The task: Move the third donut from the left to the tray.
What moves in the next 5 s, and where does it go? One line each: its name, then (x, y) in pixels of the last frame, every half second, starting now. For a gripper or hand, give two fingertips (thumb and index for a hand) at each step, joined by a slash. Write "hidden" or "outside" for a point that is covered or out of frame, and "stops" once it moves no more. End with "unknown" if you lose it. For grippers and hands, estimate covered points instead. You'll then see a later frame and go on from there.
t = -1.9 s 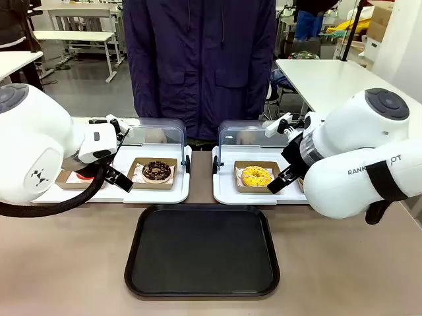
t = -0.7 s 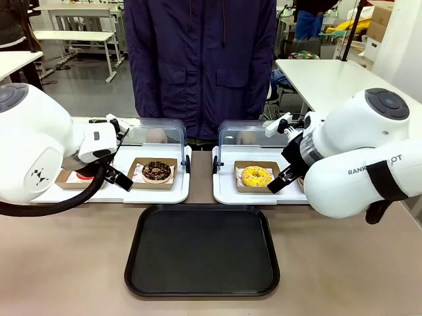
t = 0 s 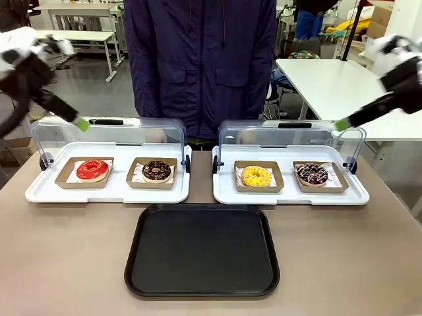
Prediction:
robot's left gripper: (85, 131)/(72, 122) outside outside outside outside outside stops
robot's right gripper: (359, 117)/(341, 126) (421, 121)/(414, 132) outside outside outside stops

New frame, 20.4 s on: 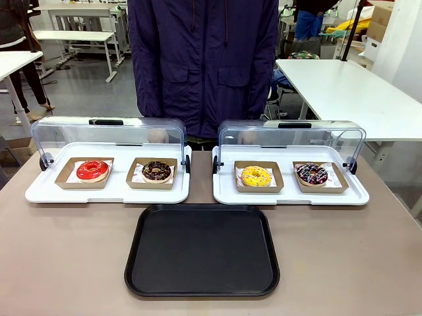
hand on the left: (167, 145)/(161, 152) (167, 145)/(161, 152) (166, 145)/(160, 152) (166, 145)/(160, 152) (166, 145)/(160, 152) (166, 145)/(160, 152) (166, 145)/(160, 152) (166, 145)/(160, 152) (161, 145)/(155, 152) (150, 144)/(144, 152) (139, 144)/(133, 152)
hand on the right: (239, 145)/(245, 153) (239, 145)/(245, 153) (239, 145)/(245, 153) (239, 145)/(245, 153) (239, 145)/(245, 153) (239, 143)/(244, 151) (244, 125)/(246, 135) (259, 92)/(258, 108) (256, 108)/(256, 124) (254, 109)/(256, 125) (253, 110)/(256, 126)

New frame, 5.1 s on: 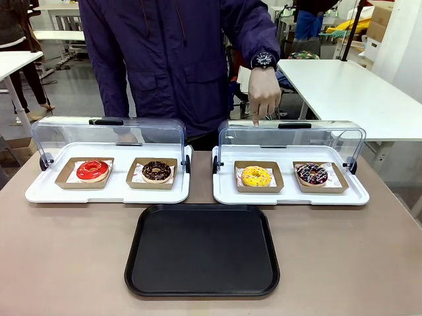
hand on the left: (136, 144)/(131, 152) (144, 144)/(138, 152) (160, 145)/(154, 152) stops
robot's right gripper: outside outside outside (408, 52)/(419, 64) (370, 64)/(384, 76) (375, 63)/(388, 76) (313, 95)/(317, 110) (293, 126)/(297, 144) (293, 131)/(297, 150) (282, 145)/(284, 167) (282, 158)/(284, 182)

